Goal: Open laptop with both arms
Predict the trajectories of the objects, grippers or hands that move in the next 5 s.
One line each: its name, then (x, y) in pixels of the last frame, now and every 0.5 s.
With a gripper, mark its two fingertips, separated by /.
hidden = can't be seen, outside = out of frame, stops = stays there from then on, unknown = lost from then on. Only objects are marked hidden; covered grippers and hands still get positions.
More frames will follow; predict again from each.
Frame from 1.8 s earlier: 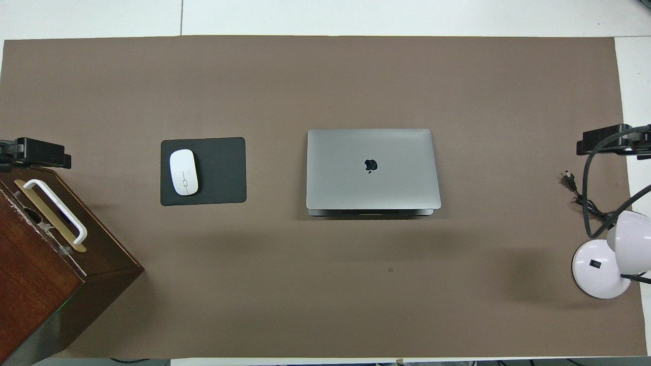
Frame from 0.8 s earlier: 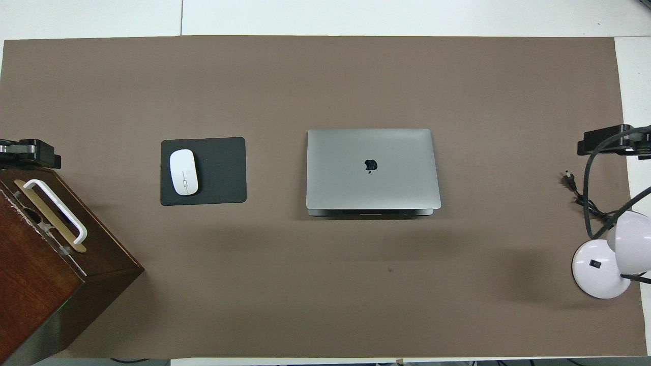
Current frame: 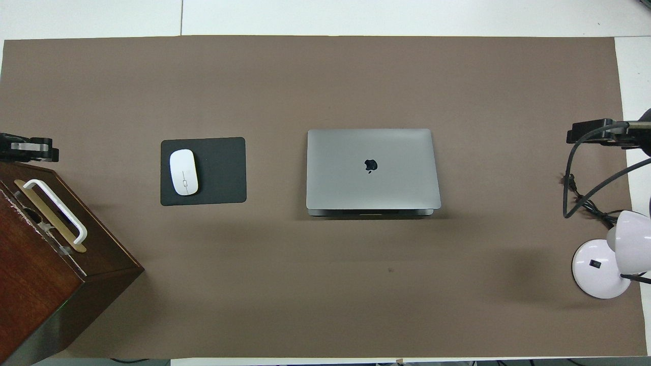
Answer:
robot's left gripper: (53, 155)/(52, 155) (98, 169)/(97, 169) (142, 190)/(142, 190) (192, 196)/(192, 196) (242, 199)/(242, 199) (278, 200)/(277, 200) (294, 209)/(294, 209) (304, 218)/(304, 217) (309, 211)/(309, 211) (312, 205)/(312, 205) (314, 201)/(314, 200)
robot's right gripper: (621, 142)/(570, 137) (581, 149)/(543, 132) (517, 164)/(494, 132) (453, 179)/(440, 144) (421, 205)/(415, 169) (416, 239)/(408, 205) (417, 244)/(410, 210) (416, 234)/(409, 201) (413, 225)/(406, 192) (412, 218)/(405, 185) (411, 217)/(404, 184)

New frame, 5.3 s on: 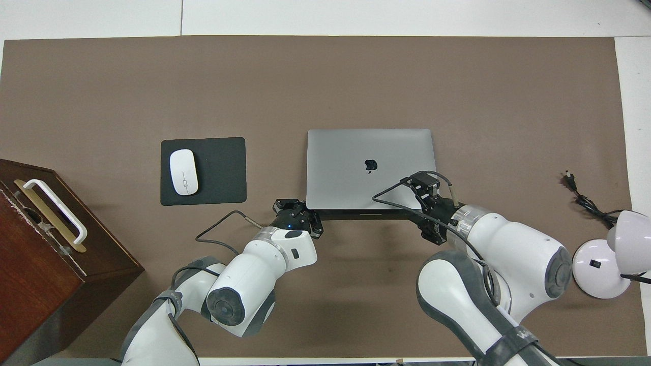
silver laptop: (372, 172) (372, 172) (373, 172) (374, 172) (374, 172) (373, 172) (373, 167) (374, 155) (374, 148) stops
robot's right gripper: (411, 215)/(403, 182) (410, 214)/(403, 181) (407, 206)/(400, 173) (406, 200)/(399, 166) (403, 177)/(397, 143) (406, 152)/(401, 116) (408, 121)/(404, 82) (412, 102)/(410, 63) (407, 91)/(405, 51) (401, 79)/(400, 36) (425, 37)/outside

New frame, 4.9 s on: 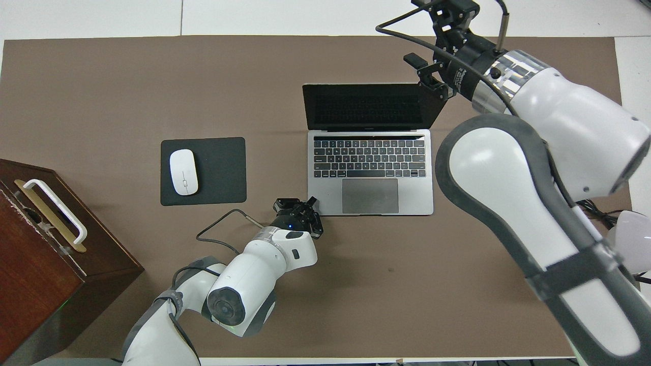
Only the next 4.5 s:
robot's left gripper: (314, 198)/(314, 198) (308, 193)/(308, 193) (286, 184)/(286, 183) (248, 174)/(248, 174) (193, 166)/(170, 157) (134, 174)/(85, 165) (62, 188)/(8, 185) (15, 195)/outside (28, 183)/outside (36, 198)/outside
robot's right gripper: (411, 54)/(419, 2) outside outside (632, 46)/(582, 33) outside/(595, 144) (629, 185)/(574, 178) (627, 193)/(572, 186) (627, 193)/(572, 186) (627, 190)/(573, 189) (627, 193)/(572, 192)

